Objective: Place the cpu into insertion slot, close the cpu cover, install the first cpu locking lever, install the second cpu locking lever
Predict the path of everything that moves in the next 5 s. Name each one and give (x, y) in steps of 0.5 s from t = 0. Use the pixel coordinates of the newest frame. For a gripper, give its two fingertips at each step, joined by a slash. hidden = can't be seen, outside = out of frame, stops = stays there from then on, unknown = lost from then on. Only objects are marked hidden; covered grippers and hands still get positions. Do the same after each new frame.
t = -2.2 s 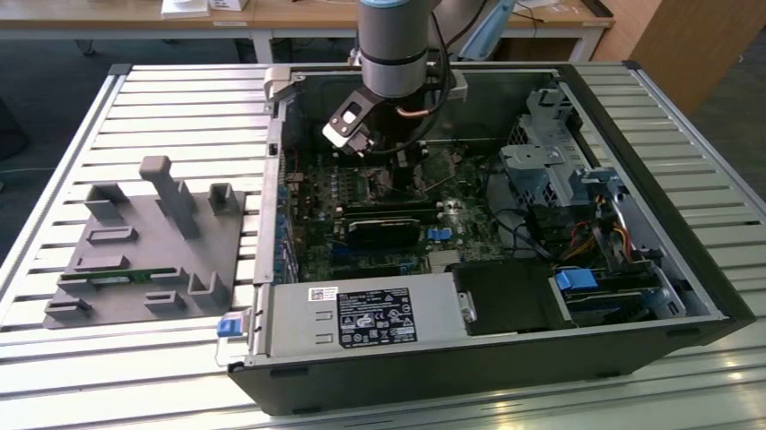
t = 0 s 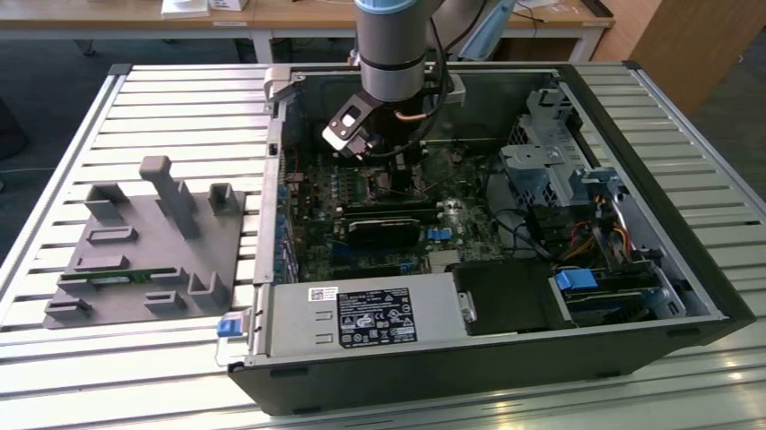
gripper: (397, 202)/(393, 181) (397, 202)/(393, 181) (397, 203)/(392, 179) (397, 202)/(392, 178) (397, 202)/(392, 178) (397, 199)/(392, 175) (396, 196)/(391, 172) (394, 194)/(391, 176) (394, 190)/(392, 181) stops

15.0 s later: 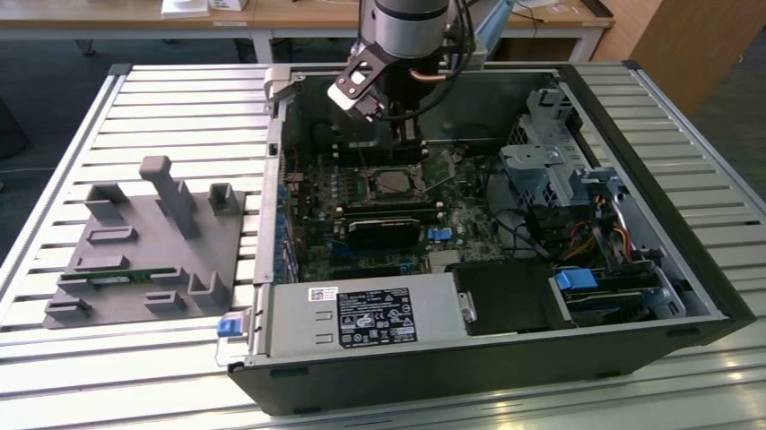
gripper: (399, 163)/(399, 163) (402, 163)/(402, 163) (405, 163)/(405, 163) (406, 165)/(406, 165) (409, 165)/(409, 165) (410, 165)/(410, 165) stops

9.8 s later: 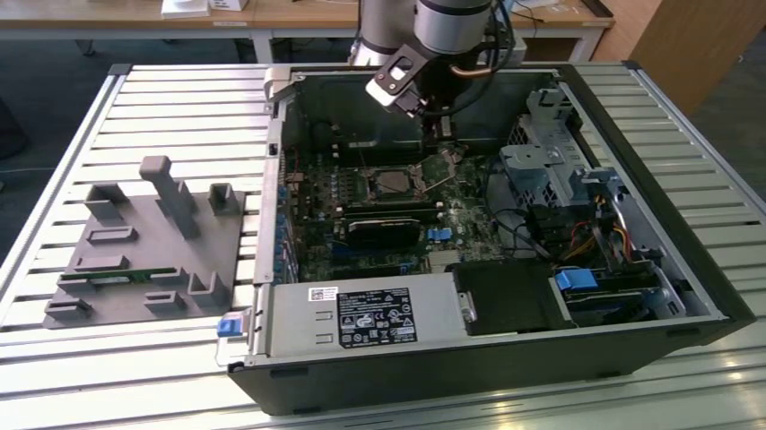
gripper: (428, 160)/(428, 160) (429, 160)/(429, 160) (430, 160)/(430, 160) (432, 160)/(432, 160) (434, 160)/(434, 160) (436, 160)/(436, 160) (438, 160)/(438, 160) (440, 160)/(440, 159) (442, 160)/(442, 159) stops

